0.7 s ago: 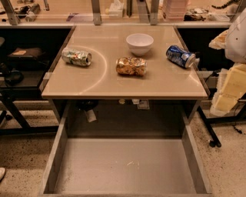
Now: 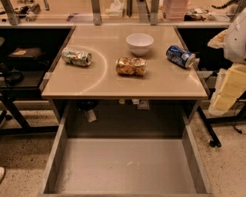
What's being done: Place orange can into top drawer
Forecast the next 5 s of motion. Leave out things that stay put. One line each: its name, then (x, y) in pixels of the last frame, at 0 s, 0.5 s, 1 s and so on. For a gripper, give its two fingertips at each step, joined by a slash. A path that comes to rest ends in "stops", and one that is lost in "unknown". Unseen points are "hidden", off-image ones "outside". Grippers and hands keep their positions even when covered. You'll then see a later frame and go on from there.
robot gripper: (208, 45)/(214, 113) (196, 44)/(199, 110) (191, 44)/(192, 109) (187, 45)/(186, 107) (175, 44)/(173, 100) (160, 41)/(159, 90) (149, 43)/(150, 88) (140, 47)/(142, 87) (136, 51)/(138, 86) (133, 57)/(134, 84) (133, 60)/(131, 80)

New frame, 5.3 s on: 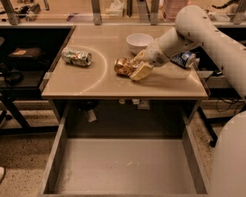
orange can: (130, 67) (138, 76) (147, 84) (155, 96) (163, 116) (159, 125) (152, 134) (144, 144) (141, 147) stops
robot gripper: (134, 60)/(131, 78) (142, 68)/(140, 87) (150, 75)/(148, 96) (158, 87)/(156, 109) (165, 107)/(163, 130) (160, 116)/(160, 139) (154, 126)/(154, 148) (147, 136)/(145, 156) (144, 139)/(143, 159) (144, 139)/(142, 159) (143, 138)/(142, 161)

